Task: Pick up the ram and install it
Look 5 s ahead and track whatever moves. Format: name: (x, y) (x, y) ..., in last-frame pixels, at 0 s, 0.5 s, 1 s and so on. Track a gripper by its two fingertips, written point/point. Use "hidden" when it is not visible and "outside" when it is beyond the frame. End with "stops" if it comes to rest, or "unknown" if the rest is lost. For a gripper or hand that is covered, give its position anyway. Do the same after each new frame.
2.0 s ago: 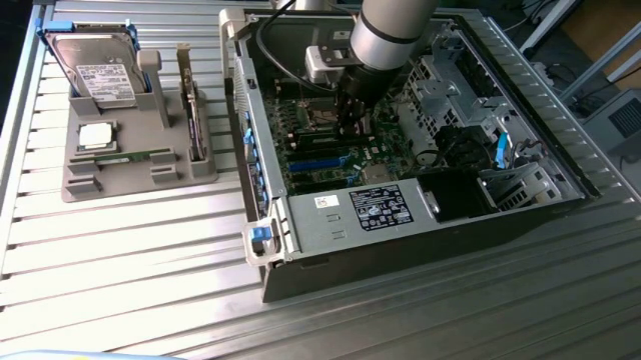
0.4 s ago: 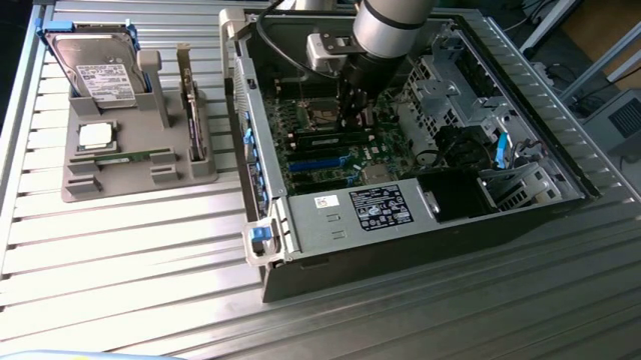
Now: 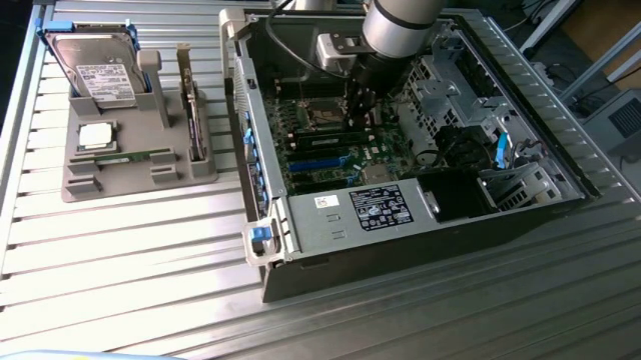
black robot gripper: (348, 128)/(347, 123) (367, 127)/(366, 122) (381, 125)/(380, 120) (392, 124)/(391, 119) (395, 121)/(394, 116) (399, 118)/(398, 113) (399, 117)/(398, 112) (395, 118)/(394, 113) (385, 120)/(384, 115) (378, 123)/(377, 118) (373, 126)/(372, 121)

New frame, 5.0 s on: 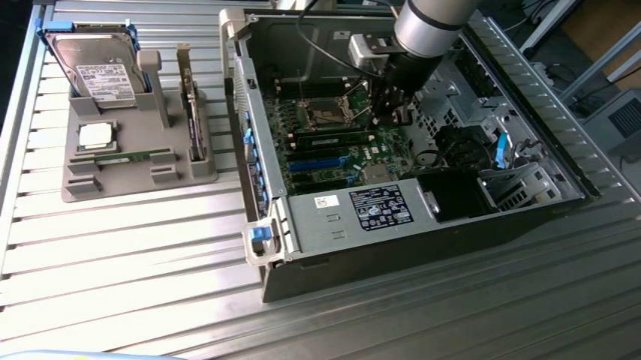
black robot gripper: (373, 126)/(372, 121) (370, 129)/(369, 124) (369, 131)/(368, 126) (369, 133)/(368, 128) (372, 127)/(371, 122) (357, 128)/(356, 123) (340, 130)/(339, 125) (327, 131)/(327, 126) (320, 133)/(319, 129) (317, 136)/(316, 131) (323, 135)/(322, 130)

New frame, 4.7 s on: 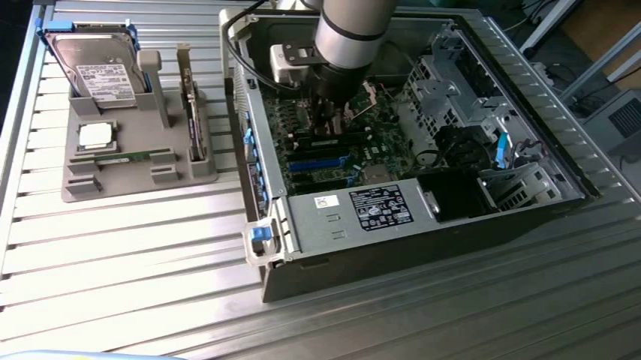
black robot gripper: (316, 137)/(314, 132) (328, 133)/(327, 128) (340, 129)/(340, 124) (351, 125)/(350, 120) (361, 121)/(360, 116) (370, 117)/(369, 112) (379, 113)/(378, 108) (387, 110)/(386, 105) stops

